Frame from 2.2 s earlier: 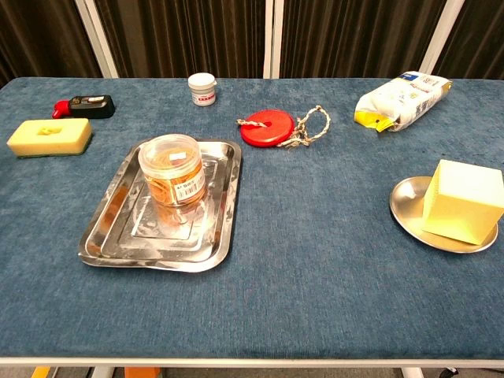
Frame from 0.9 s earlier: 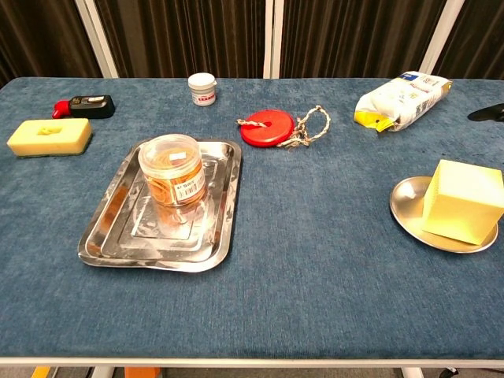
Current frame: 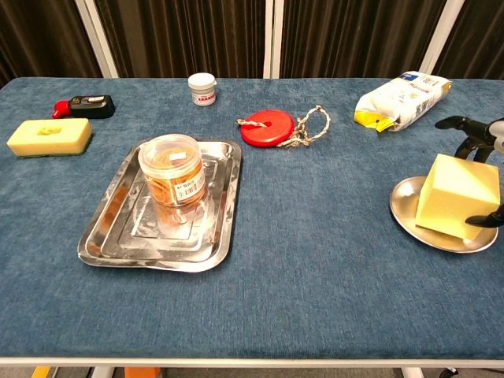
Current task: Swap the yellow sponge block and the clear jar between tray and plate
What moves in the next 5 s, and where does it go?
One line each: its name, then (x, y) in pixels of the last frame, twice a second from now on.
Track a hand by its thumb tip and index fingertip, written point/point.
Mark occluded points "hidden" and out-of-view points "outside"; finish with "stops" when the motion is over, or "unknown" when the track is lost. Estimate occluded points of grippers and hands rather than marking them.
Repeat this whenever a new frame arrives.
yellow sponge block: (458, 197) (411, 177) (348, 198) (334, 216) stops
clear jar of rubber bands: (172, 170) (172, 170) (172, 170) (172, 170) (172, 170) (172, 170) (172, 172) (180, 172) (245, 157) (286, 158) (300, 162)
left robot hand: outside outside outside outside (37, 161)/(82, 76) (106, 179)/(151, 104) (141, 188)/(184, 128) (169, 192)/(210, 144) (234, 179)/(275, 128) (275, 179)/(317, 133) (278, 178)/(322, 128)
right robot hand: (467, 220)/(436, 125) (423, 203)/(384, 100) (365, 222)/(309, 123) (371, 215)/(311, 111) outside outside outside outside outside outside outside

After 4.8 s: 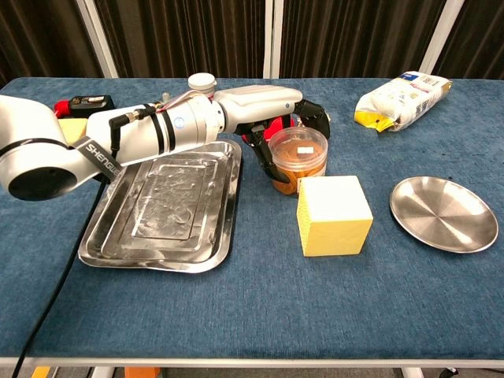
yellow sponge block: (334, 216) (334, 216) (334, 216) (334, 216) (334, 216) (331, 211) (318, 205) (187, 157) (176, 183) stops
left robot hand: (287, 181)/(328, 137) (265, 172)/(313, 114) (239, 202)/(314, 132) (272, 232)/(374, 180) (287, 241)/(388, 213) (288, 237)/(377, 214) (288, 229)/(357, 207) (165, 183)/(223, 151) (141, 199)/(218, 150) (42, 147)/(109, 80) outside

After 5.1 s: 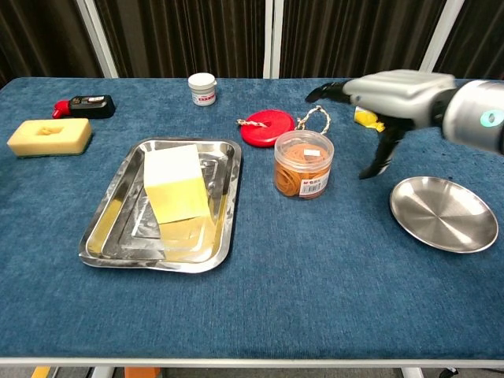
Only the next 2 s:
clear jar of rubber bands: (303, 164) (304, 158) (351, 156) (431, 172) (451, 189)
right robot hand: (361, 176)/(307, 99) (328, 181)/(284, 119) (366, 180)/(326, 122) (446, 199)/(405, 136) (466, 216)/(425, 154)

